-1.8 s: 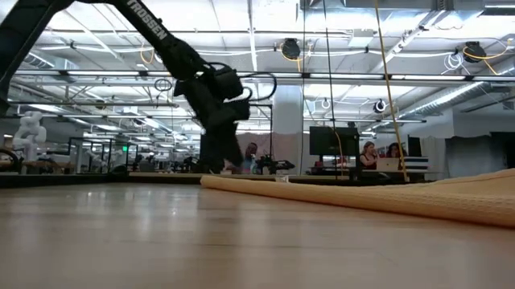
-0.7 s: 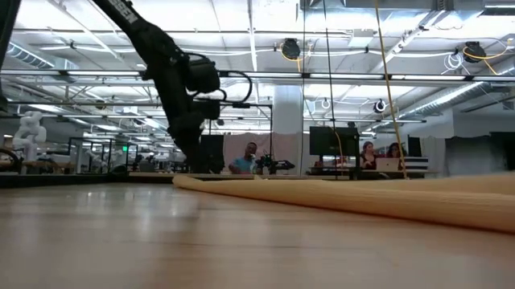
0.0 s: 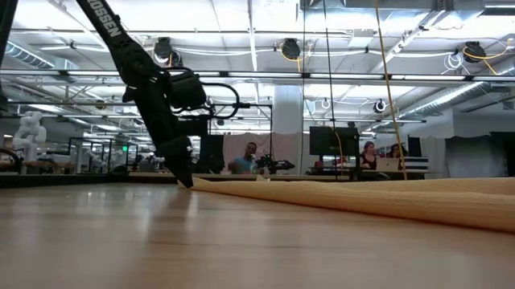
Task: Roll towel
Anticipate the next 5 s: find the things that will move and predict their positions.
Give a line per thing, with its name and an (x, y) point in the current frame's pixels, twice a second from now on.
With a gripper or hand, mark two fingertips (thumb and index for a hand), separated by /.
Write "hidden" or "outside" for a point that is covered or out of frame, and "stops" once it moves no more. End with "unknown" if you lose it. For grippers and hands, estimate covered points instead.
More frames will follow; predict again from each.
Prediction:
robot's left gripper: (187, 185)/(189, 187) (188, 185)/(191, 186) (186, 184)/(188, 189) (177, 180)/(179, 185) (185, 158)/(187, 159) (194, 156)/(196, 157) (195, 156)/(196, 157) (218, 135)/(219, 137) (234, 143)/(236, 147) (210, 177)/(212, 180) (210, 175)/(212, 178)
robot's right gripper: outside outside outside outside outside outside outside outside (446, 94)/(449, 98) (403, 126)/(407, 129) (376, 129)/(381, 131)

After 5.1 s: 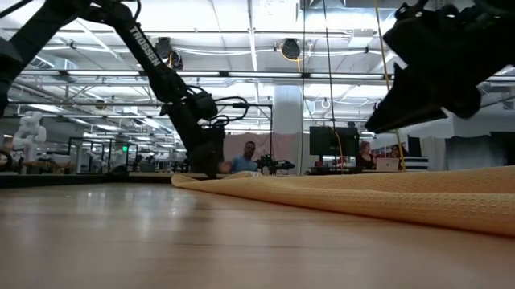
yellow waffle towel: (398, 195) (398, 195) (398, 195) (390, 194) (376, 192) (358, 190) (338, 191) (342, 186) (362, 179) (379, 175) (380, 186)
human hand: outside outside outside outside (10, 42)/(32, 2) (35, 38)/(71, 4) (27, 46)/(104, 15) outside outside outside outside
robot's left gripper: (211, 175)/(213, 178) (207, 181)/(208, 183) (204, 185)/(205, 186) (213, 181)/(213, 181) (219, 155)/(219, 155) (229, 142)/(229, 142) (235, 138)/(235, 140) (223, 126)/(225, 138) (226, 158)/(229, 159) (225, 184)/(227, 188) (231, 185)/(233, 190)
robot's right gripper: (369, 128)/(374, 130) (327, 119)/(332, 119) (319, 120)/(324, 119) (297, 114)/(301, 112) (286, 114)/(290, 113) (331, 159)/(332, 160) (326, 217)/(330, 218) (302, 215)/(302, 215) (295, 177)/(295, 177) (372, 121)/(372, 121) (379, 154)/(379, 154)

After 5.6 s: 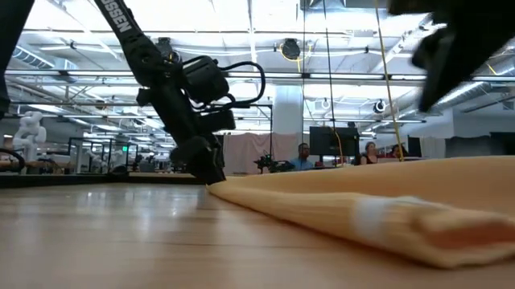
yellow waffle towel: (382, 199) (349, 202) (329, 202) (312, 202) (288, 203) (259, 204) (253, 203) (234, 199) (230, 201) (233, 204) (233, 204)
robot's left gripper: (212, 200)/(208, 205) (205, 153)/(205, 152) (213, 153)/(211, 146) (193, 216)/(184, 217) (124, 178)/(90, 177) (122, 147)/(99, 134) (132, 132)/(106, 100) (64, 209)/(25, 213) (39, 153)/outside (50, 166)/(11, 150) (104, 116)/(77, 83)
robot's right gripper: (435, 102)/(425, 111) (428, 82)/(423, 90) (361, 140)/(360, 140) (333, 171)/(333, 171) (367, 153)/(367, 153) (392, 175)/(362, 160) (383, 186)/(348, 156) (350, 127)/(339, 122) (386, 138)/(353, 121) (400, 183)/(361, 154) (364, 181)/(333, 152)

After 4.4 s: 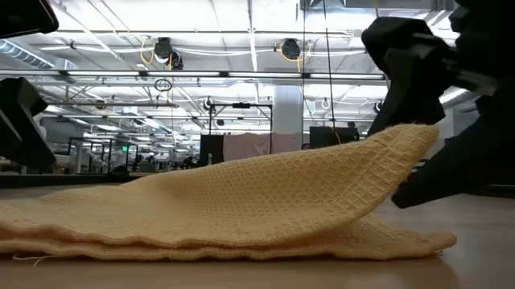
yellow waffle towel: (233, 204) (233, 204) (233, 204) (235, 203) (251, 201) (262, 215) stops
robot's left gripper: (46, 164)/(4, 147) (80, 146)/(52, 126) (160, 67)/(143, 25) (177, 86)/(168, 58) (176, 93)/(169, 67) (162, 161)/(155, 152) (113, 197)/(90, 196) (105, 211)/(82, 215) (87, 183)/(48, 173) (131, 127)/(115, 119) (124, 138)/(115, 142)
robot's right gripper: (398, 192)/(363, 161) (379, 170)/(342, 141) (328, 201)/(304, 173) (305, 183)/(303, 182) (323, 127)/(323, 127) (370, 175)/(370, 175) (383, 180)/(383, 180) (430, 158)/(407, 147) (328, 169)/(317, 154) (332, 181)/(317, 164) (334, 188)/(317, 170)

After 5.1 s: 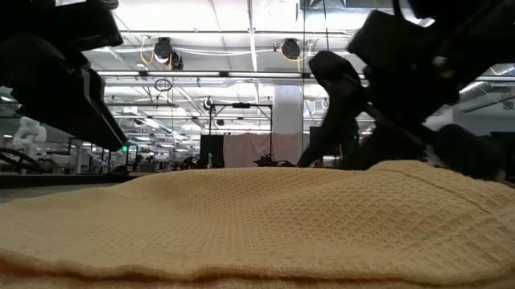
robot's left gripper: (124, 143)/(118, 148) (113, 173)/(107, 179) (112, 174)/(106, 179) (112, 174)/(105, 179) (112, 175)/(105, 179) (112, 175)/(105, 179) (112, 174)/(105, 179) (112, 175)/(105, 179) (111, 175)/(104, 179) (103, 173)/(89, 175) (132, 133)/(121, 129)
robot's right gripper: (322, 183)/(306, 164) (316, 197)/(299, 177) (310, 197)/(292, 176) (311, 206)/(292, 186) (305, 205)/(296, 196) (303, 175)/(303, 175) (310, 188)/(299, 177) (310, 189)/(294, 170) (298, 182)/(298, 182) (317, 164)/(317, 163) (332, 174)/(332, 174)

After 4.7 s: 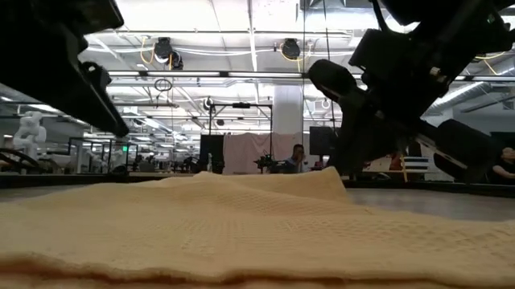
robot's left gripper: (128, 135)/(114, 130) (142, 134)/(136, 135) (187, 136)/(188, 144) (218, 106)/(220, 112) (203, 115)/(211, 117) (220, 126)/(229, 123) (222, 123)/(230, 121) (218, 125)/(227, 124) (214, 130)/(223, 130) stops
robot's right gripper: (329, 174)/(329, 174) (339, 180)/(339, 180) (358, 191)/(350, 185) (342, 139)/(337, 131) (299, 138)/(301, 137) (299, 129)/(301, 130) (286, 152)/(291, 154) (280, 157)/(285, 159) (282, 161)/(287, 163) (284, 172)/(289, 175) (282, 182)/(288, 185)

